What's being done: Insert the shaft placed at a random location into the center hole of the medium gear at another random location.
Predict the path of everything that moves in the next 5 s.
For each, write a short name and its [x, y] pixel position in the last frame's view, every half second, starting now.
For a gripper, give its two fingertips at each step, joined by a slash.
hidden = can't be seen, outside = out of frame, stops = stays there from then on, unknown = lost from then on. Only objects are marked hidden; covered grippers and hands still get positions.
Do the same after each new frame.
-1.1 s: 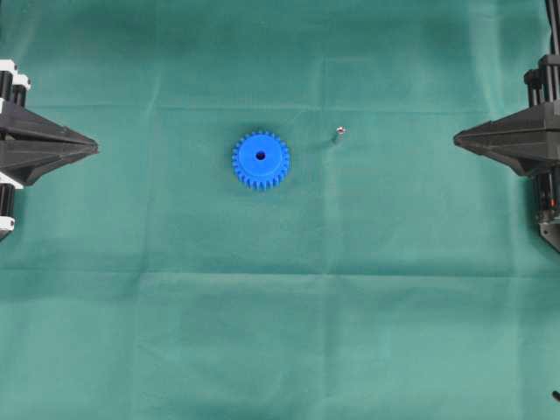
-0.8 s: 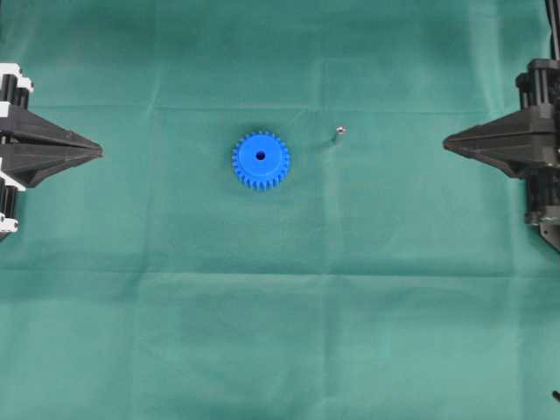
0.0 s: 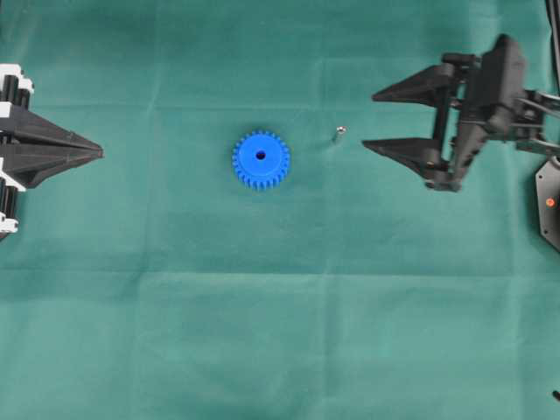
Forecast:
small metal shaft: [339, 134] [339, 134] [339, 134] [338, 133] [338, 131] [331, 129] [325, 127] [274, 142] [258, 148] stops
robot's right gripper: [359, 145]/[369, 93] [332, 146]/[343, 101] [329, 149]/[340, 107] [332, 131]/[334, 124] [332, 128]/[334, 121] [334, 114]/[336, 107] [318, 121]/[320, 113] [258, 140]/[259, 132] [246, 145]/[247, 137] [246, 150]/[247, 143] [244, 144]/[246, 136]

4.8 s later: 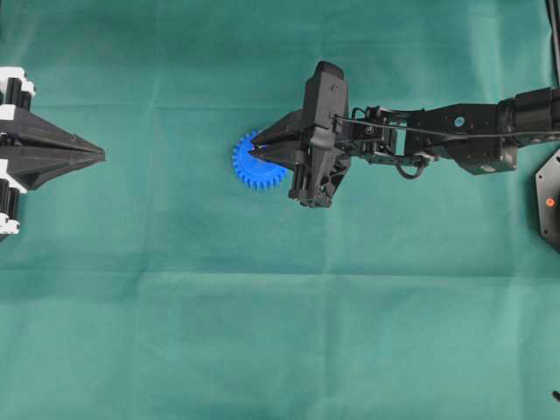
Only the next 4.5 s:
robot's right gripper: [246, 149]/[248, 142] [245, 142]/[246, 134] [248, 146]/[250, 139] [249, 149]/[250, 141] [250, 154]/[252, 147] [251, 154]/[252, 147] [247, 175]/[255, 133] [243, 176]/[251, 131] [246, 161]/[254, 113] [290, 162]/[298, 112]

